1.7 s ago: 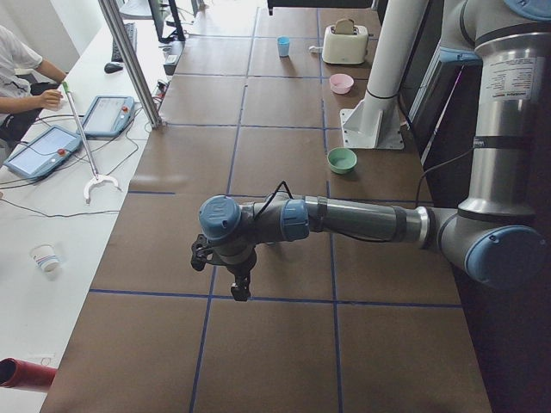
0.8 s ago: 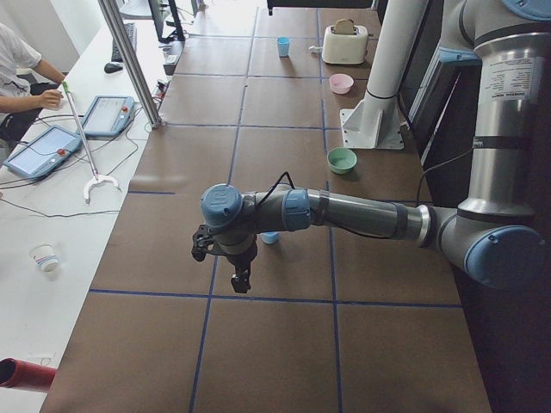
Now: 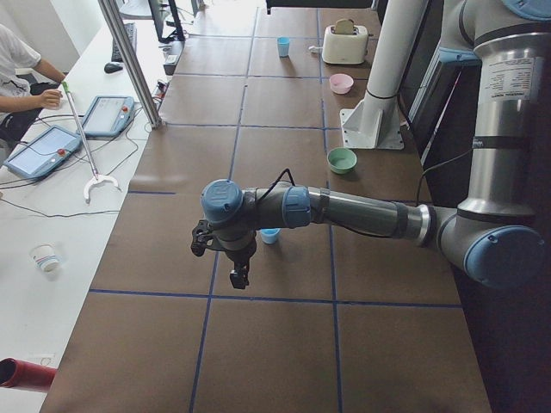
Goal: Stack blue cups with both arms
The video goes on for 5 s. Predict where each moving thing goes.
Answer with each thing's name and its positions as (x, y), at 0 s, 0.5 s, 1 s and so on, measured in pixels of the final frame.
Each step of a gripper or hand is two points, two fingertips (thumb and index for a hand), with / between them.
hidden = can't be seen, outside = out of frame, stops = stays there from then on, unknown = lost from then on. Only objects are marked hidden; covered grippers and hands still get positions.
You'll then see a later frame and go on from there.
light blue cup: (269, 231) (269, 231) (269, 231) (269, 231) (269, 231) (269, 231) (266, 210) (257, 153) (250, 129) (244, 119) (241, 114)
robot's left gripper: (247, 284)/(253, 253) (245, 278)/(253, 249) (253, 254)/(258, 228) (269, 249)/(271, 224) (273, 252)/(275, 229) (270, 252)/(271, 230) (267, 232)/(268, 229) (256, 163)/(256, 162) (246, 121)/(246, 120) (240, 116)/(240, 115) (241, 119)/(241, 118)

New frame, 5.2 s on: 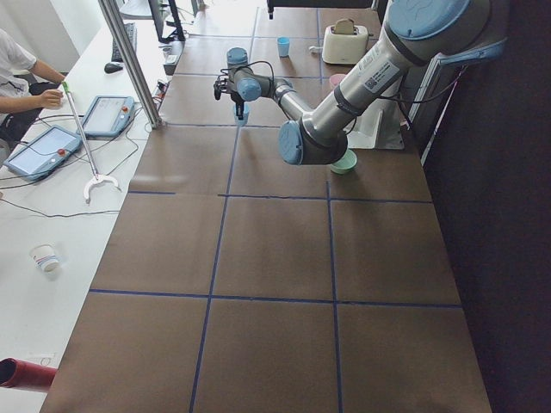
light blue cup: (283, 46) (283, 46) (283, 46) (283, 46) (283, 46) (283, 46) (283, 46) (283, 46) (283, 46) (278, 45) (263, 43)
hand on the left: (59, 92)/(64, 96) (59, 92)/(64, 96) (59, 92)/(64, 96) (43, 74)/(47, 77) (22, 51)/(25, 51) (5, 33)/(8, 31) (4, 33)/(7, 31) (3, 34)/(6, 31) (4, 34)/(8, 33) (10, 34)/(17, 36) (10, 34)/(17, 34)
hand on the right: (63, 81)/(68, 79) (63, 81)/(68, 79) (63, 81)/(68, 79) (58, 81)/(64, 80) (50, 81)/(60, 82) (45, 82)/(56, 83) stops
robot's left gripper: (241, 120)/(242, 119) (245, 120)/(245, 120) (249, 121)/(249, 120) (253, 125)/(253, 124) (254, 123)/(254, 111) (250, 114)/(250, 98) (249, 113)/(249, 97) (249, 112)/(249, 96) (249, 113)/(249, 97) (249, 112)/(249, 96) (248, 121)/(248, 104)
robot's right gripper: (270, 20)/(268, 14) (270, 20)/(269, 14) (270, 20)/(269, 15) (270, 21)/(269, 15) (271, 23)/(269, 17) (276, 32)/(273, 25) (283, 37)/(280, 31) (282, 42)/(279, 35) (281, 45)/(279, 40) (279, 44)/(279, 43) (264, 38)/(263, 38)

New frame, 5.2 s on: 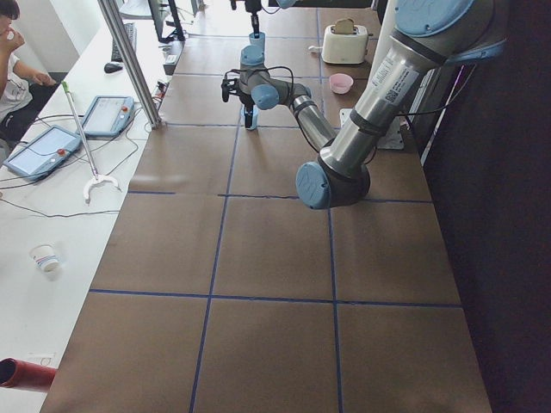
light blue cup: (257, 42) hidden hidden hidden hidden (250, 114) hidden hidden hidden (250, 114) (250, 114)
hand on the left: (10, 34)/(17, 34) (19, 41)/(26, 41) (27, 49)/(34, 49) (34, 63)/(41, 64) (39, 84)/(45, 86) (44, 105)/(49, 109) stops
hand on the right: (44, 83)/(55, 83) (43, 83)/(54, 84) (43, 83)/(54, 84) (42, 84)/(53, 85) (43, 86)/(52, 87) (43, 88)/(52, 89) (37, 91)/(46, 93) (26, 74)/(32, 73) (15, 52)/(16, 48) (4, 30)/(1, 23) (5, 38)/(1, 32)
robot's left gripper: (248, 127)/(248, 109) (251, 137)/(251, 119) (252, 139)/(252, 121) (252, 138)/(252, 120) (253, 137)/(252, 118) (253, 136)/(253, 118) (252, 140)/(252, 121) (235, 174)/(241, 154) (209, 230)/(222, 206) (199, 269)/(215, 242) (207, 277)/(219, 248)
robot's right gripper: (257, 40)/(257, 40) (251, 74)/(251, 74) (247, 96)/(247, 96) (248, 98)/(248, 98) (249, 99)/(249, 98) (249, 101)/(251, 99) (248, 91)/(253, 83) (249, 55)/(251, 47) (255, 31)/(253, 24) (263, 17)/(260, 11) (264, 11)/(260, 5)

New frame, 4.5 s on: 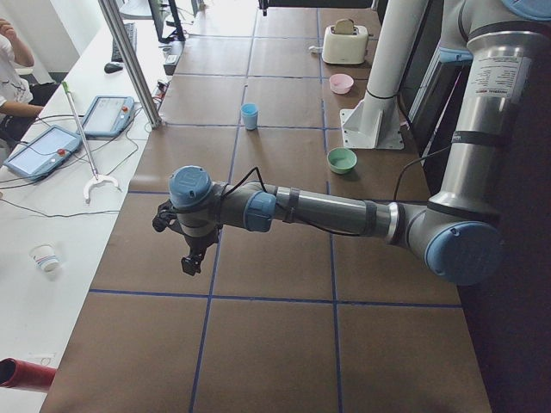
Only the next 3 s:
hand on the left: (44, 108)/(48, 111) (44, 108)/(48, 111) (44, 103)/(49, 107) (46, 90)/(51, 92) (47, 79)/(54, 79) (50, 83)/(58, 83) (52, 85)/(61, 85)
hand on the right: (4, 30)/(1, 23) (5, 38)/(1, 32) (11, 47)/(8, 43) (26, 58)/(29, 58) (41, 69)/(50, 73) (50, 78)/(57, 81) (55, 83)/(62, 86)
robot's left gripper: (199, 269)/(215, 242) (207, 277)/(219, 248) (214, 286)/(224, 256) stops

